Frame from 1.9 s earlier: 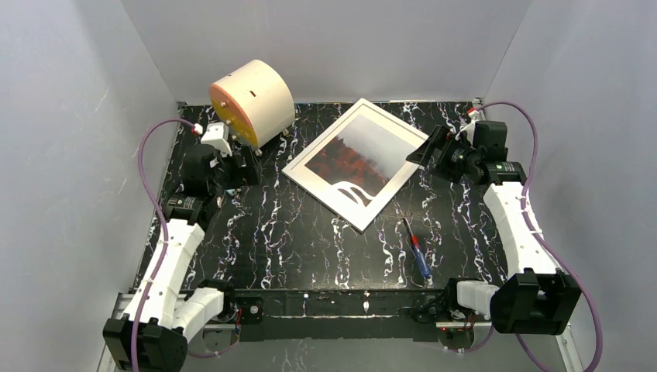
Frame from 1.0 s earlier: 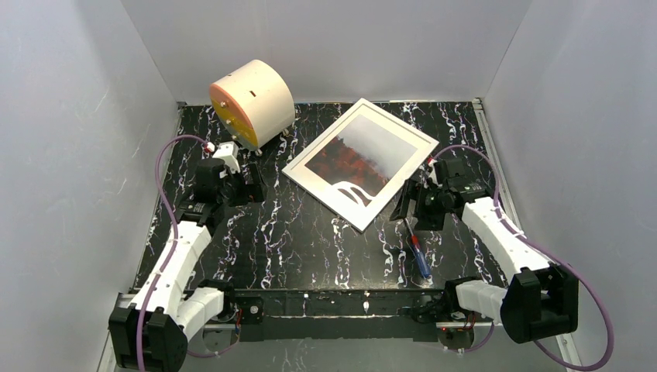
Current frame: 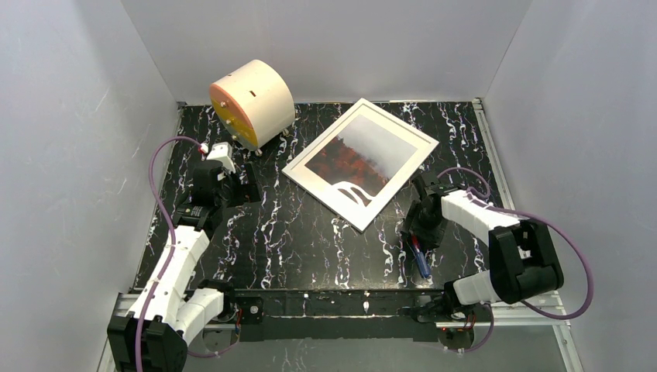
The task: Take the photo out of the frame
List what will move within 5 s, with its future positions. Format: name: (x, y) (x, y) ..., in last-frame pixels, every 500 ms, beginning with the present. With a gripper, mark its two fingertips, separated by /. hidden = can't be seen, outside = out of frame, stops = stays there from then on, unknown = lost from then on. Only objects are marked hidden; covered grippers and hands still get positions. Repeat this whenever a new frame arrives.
red and blue screwdriver: (417, 250) (415, 236) (440, 212) stops
robot's left gripper: (230, 191)/(261, 186) (229, 192)/(260, 187) (229, 193)/(260, 187) (229, 193)/(260, 187) (229, 193)/(260, 187) (221, 192)/(252, 184) (217, 195)/(249, 187) stops
robot's right gripper: (405, 239)/(424, 248) (415, 231)/(420, 233) (440, 208)/(445, 211) (437, 206)/(448, 211) (430, 199)/(448, 207) (423, 182)/(447, 196) (390, 193)/(410, 208) (372, 210)/(394, 221) (365, 216)/(382, 224) (365, 216)/(379, 221) (368, 220)/(376, 222)

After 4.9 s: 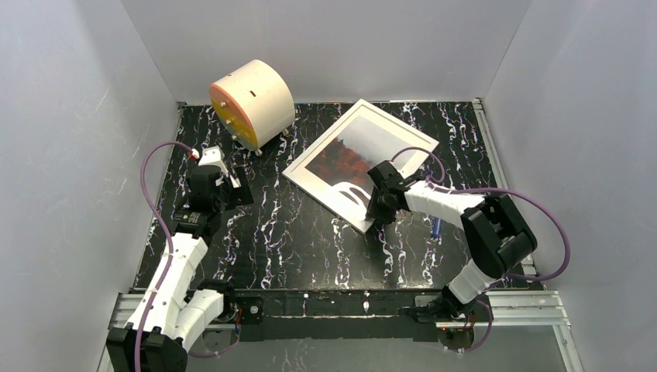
white picture frame with photo: (361, 162) (355, 180) (347, 192) (346, 196) (348, 197) (348, 197) (348, 197) (351, 199) stops
robot's left gripper: (216, 195)/(248, 188) (218, 196)/(250, 189) (226, 195)/(257, 190) (232, 197)/(263, 193) (253, 211)/(280, 205) (264, 220)/(291, 215) (272, 224)/(297, 220) (282, 238)/(304, 236) (289, 249)/(312, 248) (268, 219)/(299, 219) (230, 207)/(262, 200)
robot's right gripper: (368, 219)/(375, 221) (371, 241)/(378, 243) (370, 257)/(378, 258) (378, 257)/(391, 257) (372, 231)/(394, 237) (374, 219)/(396, 230) (376, 217)/(399, 229) (376, 210)/(400, 220) (384, 208)/(409, 216) (381, 195)/(406, 203) (340, 225)/(365, 228)

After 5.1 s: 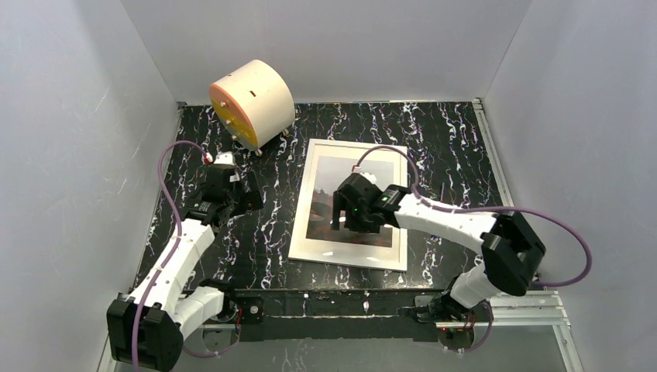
robot's left gripper: (228, 207)/(259, 199) (213, 211)/(242, 197) (205, 214)/(233, 197) (202, 215)/(230, 198) (202, 215)/(229, 198) (202, 215)/(229, 198) (208, 212)/(236, 197) (232, 208)/(257, 196) (267, 213)/(286, 200) (285, 211)/(300, 200) (274, 209)/(293, 198)
robot's right gripper: (333, 228)/(358, 230) (304, 230)/(327, 230) (288, 231)/(307, 230) (287, 232)/(303, 231) (291, 233)/(301, 232) (293, 233)/(301, 232) (293, 233)/(300, 232) (294, 243)/(301, 242) (293, 243)/(299, 243) (285, 241)/(287, 241) (283, 244)/(293, 244)

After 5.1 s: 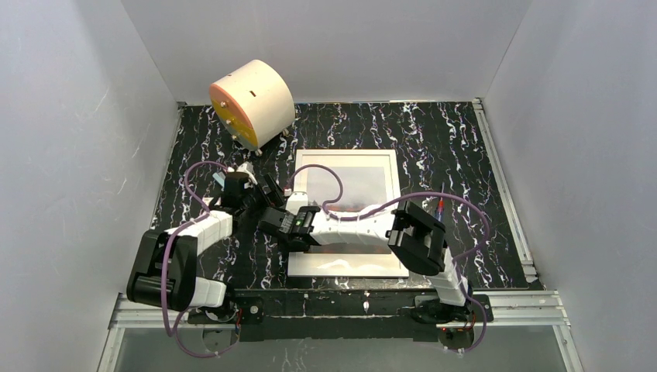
robot's left gripper: (269, 210)/(290, 198) (266, 210)/(288, 198) (266, 210)/(288, 198) (273, 207)/(293, 194) (283, 205)/(300, 194) (294, 208)/(305, 199) (299, 212)/(304, 206) (300, 212)/(303, 209) (300, 212)/(303, 209) (300, 210)/(303, 207) (297, 207)/(300, 204)
robot's right gripper: (285, 245)/(296, 245) (288, 244)/(300, 244) (291, 243)/(298, 243) (291, 243)/(297, 243) (291, 241)/(297, 241) (289, 241)/(295, 241) (287, 242)/(292, 242) (283, 239)/(283, 239) (307, 245)/(314, 245) (312, 256)/(333, 246) (308, 296)/(326, 271)

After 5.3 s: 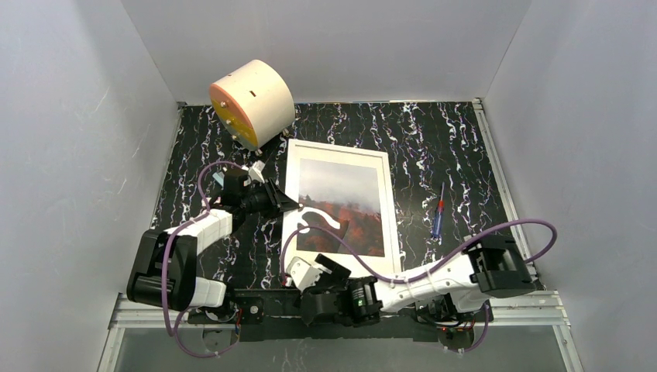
robot's left gripper: (295, 208)/(299, 205) (295, 210)/(298, 207) (294, 210)/(298, 207) (294, 218)/(305, 209) (298, 222)/(306, 211) (301, 216)/(304, 211) (300, 218)/(305, 212) (301, 217)/(307, 210) (304, 212)/(308, 206) (305, 210)/(307, 208) (299, 190)/(302, 188)
robot's right gripper: (311, 292)/(327, 267) (319, 282)/(331, 259) (319, 273)/(325, 262) (326, 269)/(331, 260) (326, 269)/(332, 259) (324, 267)/(331, 258) (324, 267)/(331, 258) (324, 267)/(331, 258) (324, 267)/(331, 258) (324, 267)/(331, 258) (308, 270)/(321, 257)

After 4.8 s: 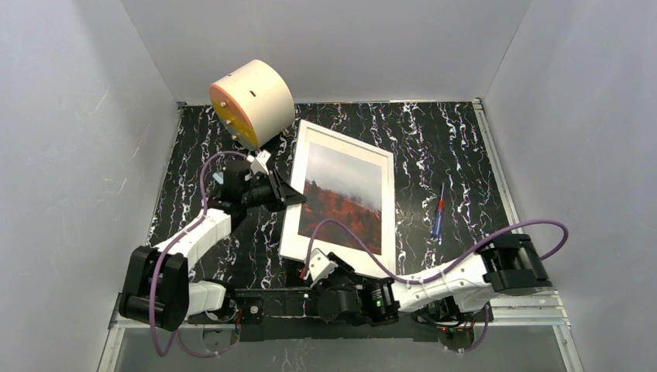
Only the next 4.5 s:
white picture frame with photo: (342, 199) (330, 192) (321, 187) (318, 185) (318, 185) (319, 182) (341, 173) (371, 169) (379, 176) (358, 181)
robot's left gripper: (303, 199)/(306, 197) (292, 187)/(296, 185) (287, 183)/(291, 181) (284, 180)/(288, 178) (283, 181)/(287, 179) (276, 179)/(290, 172) (262, 165)/(287, 153) (262, 162)/(285, 149) (276, 195)/(298, 183) (280, 216)/(301, 204)
robot's right gripper: (317, 267)/(328, 256) (304, 268)/(322, 251) (315, 259)/(334, 243) (292, 263)/(310, 240) (291, 244)/(303, 231) (299, 240)/(306, 233) (318, 233)/(327, 228) (343, 223)/(352, 221) (348, 230)/(356, 229) (350, 238)/(356, 237)

